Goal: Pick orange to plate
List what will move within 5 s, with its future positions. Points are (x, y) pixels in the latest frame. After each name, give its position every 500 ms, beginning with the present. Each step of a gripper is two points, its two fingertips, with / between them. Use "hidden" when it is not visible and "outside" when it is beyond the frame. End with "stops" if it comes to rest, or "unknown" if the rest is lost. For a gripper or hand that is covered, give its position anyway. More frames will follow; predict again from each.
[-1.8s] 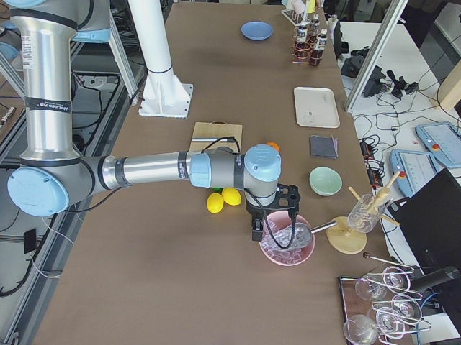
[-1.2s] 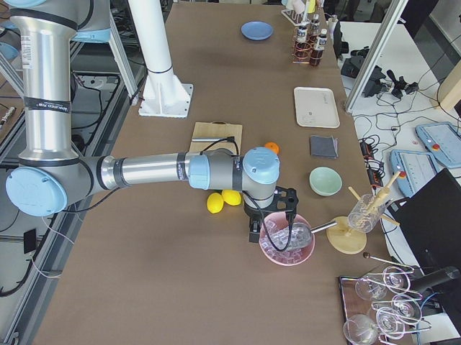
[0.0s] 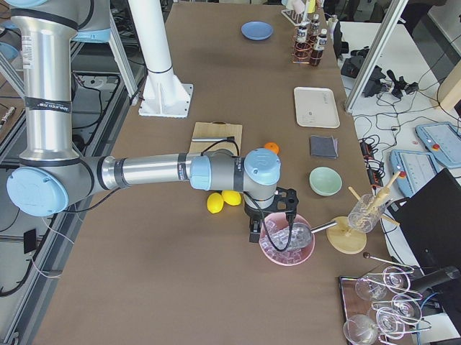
robot's right gripper: (256, 212)/(254, 238) (257, 211)/(256, 236) (258, 209)/(257, 235) (259, 209)/(257, 234) (260, 207)/(259, 232) (261, 206)/(260, 231) (261, 206)/(260, 231) (260, 207)/(260, 232) (261, 205)/(260, 230) (264, 200)/(264, 225) (272, 188)/(272, 212)

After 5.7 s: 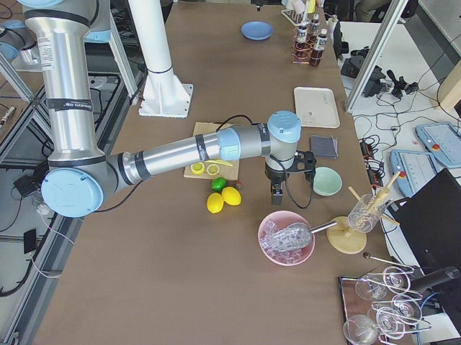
blue plate: (257, 30) (257, 30) (257, 30) (255, 30) (254, 29) (247, 31) (249, 29) (252, 27) (250, 47) (247, 68) (244, 89)
robot's left gripper: (258, 8)/(256, 12) (254, 18)/(251, 22) (252, 20)/(249, 23) (250, 22)/(247, 26) (248, 26)/(247, 28) (248, 27)/(248, 27) (252, 25)/(252, 25) (253, 21)/(253, 21) (248, 40)/(248, 40) (245, 61)/(245, 61) (241, 80)/(241, 80)
robot's right gripper: (274, 180)/(275, 203) (275, 178)/(276, 201) (275, 178)/(276, 201) (275, 178)/(276, 200) (275, 176)/(276, 199) (275, 174)/(276, 196) (275, 173)/(276, 196) (272, 160)/(273, 181) (268, 142)/(269, 160) (268, 135)/(269, 152) (271, 137)/(272, 153)

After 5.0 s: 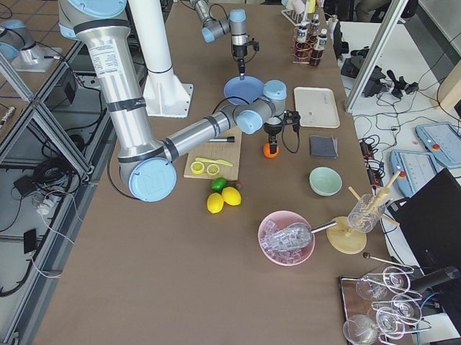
blue plate: (244, 91) (244, 95) (243, 99) stops
orange: (271, 150) (271, 150) (271, 150) (271, 150) (271, 150) (271, 147) (270, 137) (264, 124) (254, 108) (248, 101) (245, 101)
robot's left gripper: (241, 81)/(241, 81) (240, 88)/(240, 88) (239, 88)/(240, 89) (238, 88)/(239, 91) (238, 85)/(240, 90) (238, 85)/(240, 90) (247, 79)/(249, 84) (260, 61)/(258, 67) (267, 48)/(265, 54) (265, 46)/(263, 52) (264, 44)/(261, 51)
robot's right gripper: (271, 137)/(272, 153) (268, 142)/(269, 157) (265, 142)/(266, 157) (270, 138)/(270, 153) (274, 139)/(274, 153) (272, 144)/(272, 157) (271, 137)/(271, 148) (265, 117)/(265, 128) (256, 99)/(255, 109) (248, 97)/(247, 107) (245, 100)/(244, 109)

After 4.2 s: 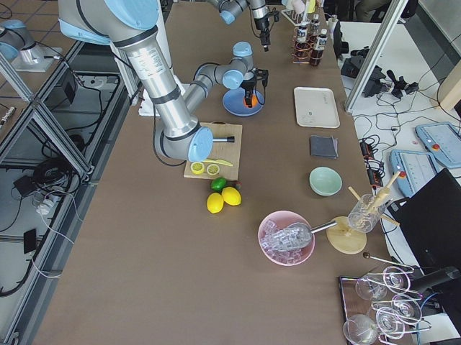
robot's left gripper: (267, 46)/(265, 52) (263, 45)/(261, 52) (265, 43)/(262, 49) (266, 41)/(264, 47) (265, 40)/(262, 46) (263, 21)/(259, 28) outside/(260, 0) outside outside stops
robot's right gripper: (251, 97)/(250, 107) (247, 99)/(246, 109) (244, 99)/(243, 108) (245, 95)/(243, 104) (255, 91)/(251, 103) (257, 109)/(254, 123) (259, 146)/(262, 163) (260, 196)/(262, 221) (249, 217)/(248, 245) stops

